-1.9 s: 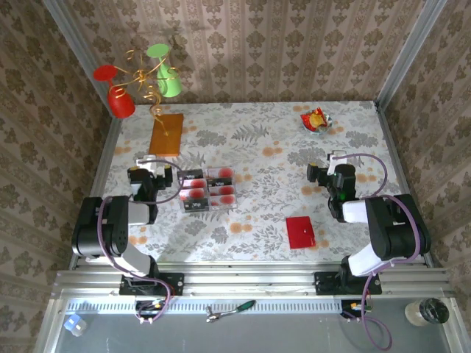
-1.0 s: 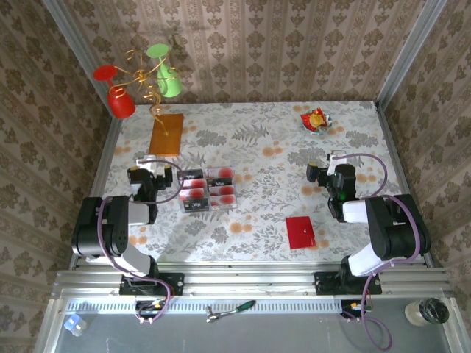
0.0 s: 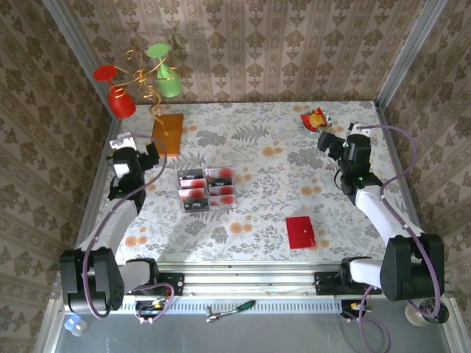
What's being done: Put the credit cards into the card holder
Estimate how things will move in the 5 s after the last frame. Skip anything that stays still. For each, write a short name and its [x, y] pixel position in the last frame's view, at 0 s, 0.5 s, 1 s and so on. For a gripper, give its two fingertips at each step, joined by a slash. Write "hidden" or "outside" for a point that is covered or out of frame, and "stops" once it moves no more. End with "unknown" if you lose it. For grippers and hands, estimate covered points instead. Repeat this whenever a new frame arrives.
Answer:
clear card rack with cards: [207, 189] [207, 189] [207, 189] [207, 188] [214, 184] [236, 175] [256, 166] [260, 164] stops
robot's left gripper: [120, 153]/[147, 145] [156, 173]/[179, 164] [168, 185]/[189, 175] [174, 183]/[195, 174] [184, 174]/[205, 167] [210, 160]/[231, 156] [231, 152]/[252, 150] [232, 147]/[253, 145] [206, 134]/[227, 130] [207, 175]/[230, 172] [218, 188]/[242, 188]
robot's right gripper: [328, 134]/[353, 142] [270, 166]/[290, 166] [240, 214]/[261, 205] [235, 209]/[255, 199] [242, 200]/[263, 191] [257, 189]/[279, 184] [276, 181]/[299, 179] [280, 177]/[304, 176] [292, 177]/[318, 180] [300, 208]/[319, 213] [306, 226]/[322, 232]

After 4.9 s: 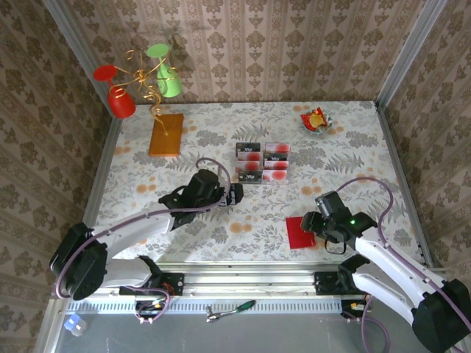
red card holder wallet: [300, 232] [298, 231] [297, 231] [289, 228] [281, 226] [278, 226] [278, 226] [278, 226] [272, 213] [262, 193] [236, 172]
robot's left gripper: [214, 188]/[238, 188] [224, 188]/[249, 189] [225, 189]/[249, 190] [226, 189]/[250, 191] [226, 189]/[250, 191] [235, 199]/[259, 207] [245, 205]/[268, 215] [244, 207]/[267, 218] [244, 207]/[267, 218] [218, 166]/[241, 166] [221, 165]/[236, 160]
robot's right gripper: [306, 223]/[322, 230] [298, 226]/[315, 233] [295, 225]/[312, 232] [291, 224]/[305, 231] [278, 217]/[288, 223] [289, 217]/[298, 224] [287, 221]/[295, 227] [282, 223]/[290, 229] [281, 222]/[283, 224] [268, 191]/[269, 192] [240, 168]/[240, 169]

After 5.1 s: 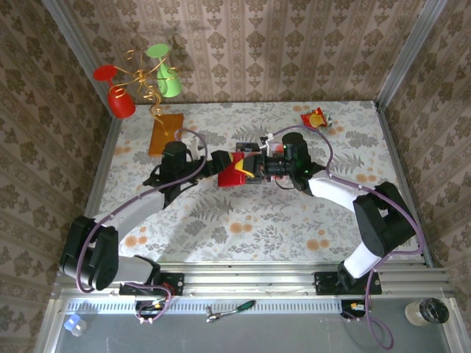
red card holder wallet: [231, 169] [231, 167] [231, 166] [230, 165] [231, 165] [234, 168] [236, 169] [237, 170] [238, 171] [239, 167] [240, 162]
robot's left gripper: [220, 163]/[232, 157] [224, 154]/[231, 149] [229, 153]/[233, 150] [229, 154]/[232, 152] [229, 153]/[230, 153] [228, 154]/[230, 154] [231, 158]/[233, 157] [233, 157]/[234, 156] [236, 159]/[237, 158] [238, 151]/[239, 151] [239, 147]/[240, 147]
robot's right gripper: [237, 167]/[238, 167] [237, 165]/[237, 166] [236, 163]/[237, 164] [237, 163]/[237, 164] [237, 163]/[238, 164] [248, 160]/[256, 164] [239, 171]/[254, 170] [237, 172]/[251, 171] [281, 178]/[294, 180] [254, 169]/[268, 173] [250, 160]/[257, 163]

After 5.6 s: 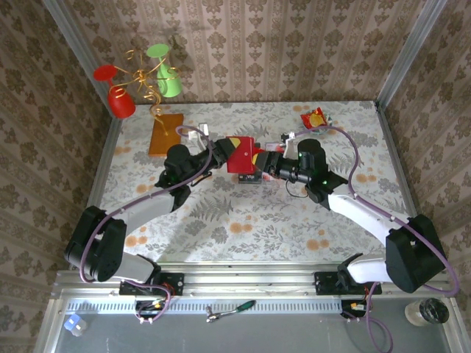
red card holder wallet: [241, 155] [241, 154] [242, 153] [242, 152] [242, 152] [242, 153] [243, 161] [246, 172] [249, 180] [250, 183] [251, 189]
robot's left gripper: [238, 142]/[239, 141] [238, 140]/[239, 139] [238, 139]/[239, 138] [238, 139]/[239, 138] [239, 140]/[239, 139] [239, 140]/[239, 139] [229, 149]/[233, 143] [220, 150]/[235, 147] [231, 162]/[253, 168] [228, 160]/[250, 167] [215, 170]/[238, 177]
robot's right gripper: [252, 159]/[256, 161] [251, 157]/[254, 159] [253, 154]/[255, 156] [253, 150]/[254, 152] [253, 152]/[254, 153] [252, 153]/[253, 153] [253, 159]/[253, 159] [256, 170]/[257, 170] [259, 179]/[259, 180] [259, 179]/[260, 180] [261, 184]/[261, 184]

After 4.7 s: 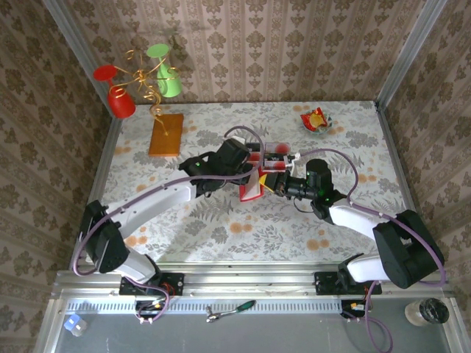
red card holder wallet: [251, 184] [251, 193] [250, 202] [251, 209] stops
robot's left gripper: [221, 161]/[244, 168] [212, 180]/[234, 187] [213, 192]/[234, 198] [213, 197]/[233, 204] [212, 196]/[232, 203] [212, 196]/[232, 203] [213, 196]/[232, 203] [212, 193]/[232, 200] [209, 192]/[229, 199] [207, 191]/[228, 196] [218, 196]/[236, 193]
robot's right gripper: [260, 180]/[260, 180] [262, 188]/[263, 189] [266, 200]/[266, 200] [267, 204]/[270, 207] [276, 194]/[283, 197] [264, 200]/[268, 201] [275, 207]/[278, 208] [267, 198]/[268, 199] [247, 209]/[248, 209] [243, 210]/[243, 210] [242, 210]/[242, 210]

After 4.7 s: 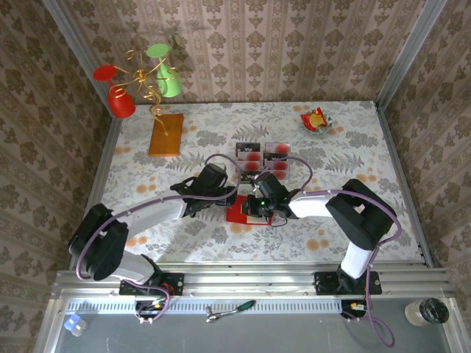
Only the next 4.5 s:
robot's left gripper: [211, 190]/[232, 193] [222, 196]/[239, 191] [231, 196]/[247, 190] [231, 199]/[246, 193] [231, 200]/[248, 199] [230, 200]/[245, 205] [227, 201]/[239, 207] [224, 200]/[235, 204] [223, 196]/[234, 200] [228, 189]/[240, 192]
robot's right gripper: [242, 210]/[243, 210] [241, 210]/[242, 210] [241, 210]/[241, 210] [247, 208]/[247, 208] [260, 206]/[261, 206] [257, 202]/[258, 202] [258, 204]/[259, 204] [247, 204]/[248, 205] stops

